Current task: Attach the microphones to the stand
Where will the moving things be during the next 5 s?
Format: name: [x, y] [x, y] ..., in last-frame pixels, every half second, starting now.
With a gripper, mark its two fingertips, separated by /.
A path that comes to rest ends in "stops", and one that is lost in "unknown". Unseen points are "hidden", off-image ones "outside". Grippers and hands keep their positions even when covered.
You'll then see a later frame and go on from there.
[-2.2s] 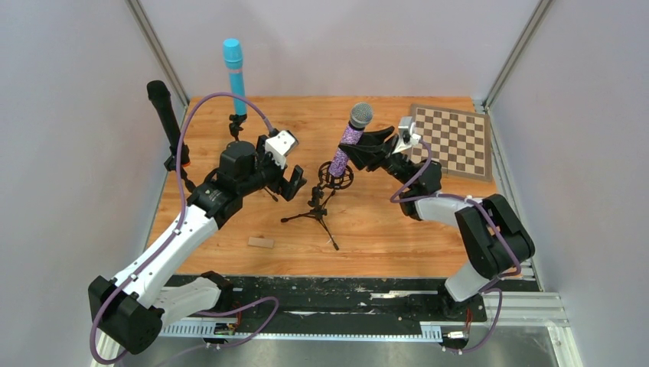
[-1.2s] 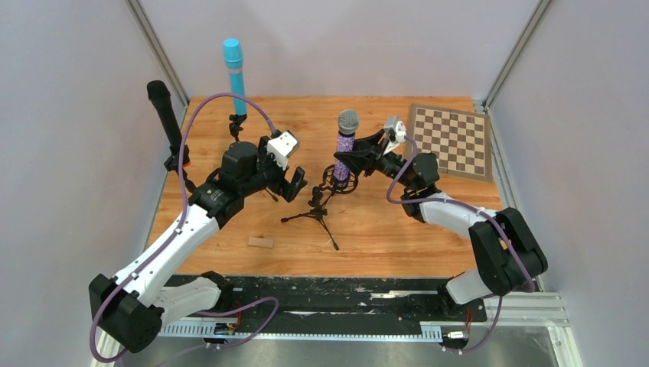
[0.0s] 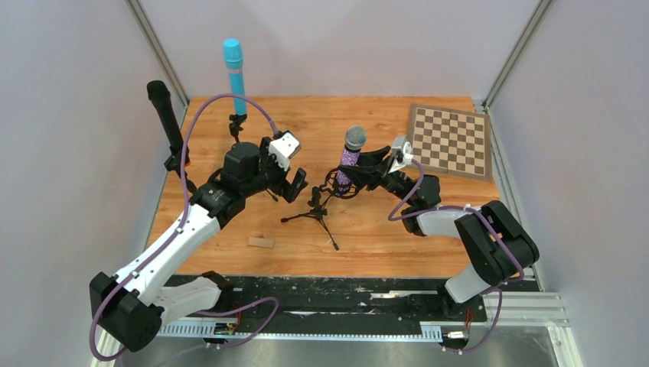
purple glitter microphone: [349, 159] [348, 164] [347, 169] [346, 175] [346, 179] [346, 179] [346, 180] [350, 180] [348, 176] [349, 162] [351, 147]
black tripod stand with ring mount: [321, 206] [321, 205] [321, 205] [322, 206] [322, 207] [322, 207] [323, 207] [323, 207] [322, 205] [321, 197] [318, 187]
robot's left gripper: [286, 162]/[307, 183] [286, 162]/[307, 183] [285, 162]/[307, 183] [286, 164]/[307, 186] [306, 174]/[317, 201] [314, 179]/[326, 203] [318, 182]/[327, 199] [325, 186]/[329, 197] [324, 182]/[329, 193] [324, 172]/[330, 182] [326, 152]/[333, 162]
robot's right gripper: [340, 163]/[345, 154] [337, 166]/[342, 157] [334, 171]/[346, 152] [341, 180]/[354, 157] [352, 200]/[366, 176] [357, 213]/[372, 189] [356, 214]/[371, 191] [355, 216]/[369, 193] [353, 218]/[367, 196] stops

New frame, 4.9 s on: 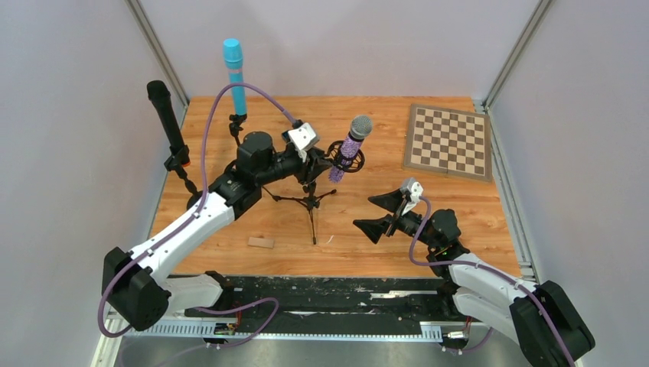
robot's left gripper: [325, 153]/[332, 164] [328, 144]/[336, 154] [322, 151]/[330, 161] [313, 158]/[322, 167] [313, 158]/[322, 167] [301, 146]/[321, 167] [279, 138]/[305, 155] [232, 164]/[261, 166] [222, 187]/[251, 188] [215, 186]/[243, 187] [213, 180]/[241, 180]
robot's right gripper: [353, 221]/[367, 199] [353, 221]/[368, 199] [353, 222]/[367, 201] [352, 220]/[366, 200] [354, 211]/[372, 195] [359, 197]/[381, 187] [366, 188]/[390, 181] [373, 184]/[401, 177] [411, 183]/[439, 185] [423, 186]/[452, 190] [419, 181]/[449, 183]

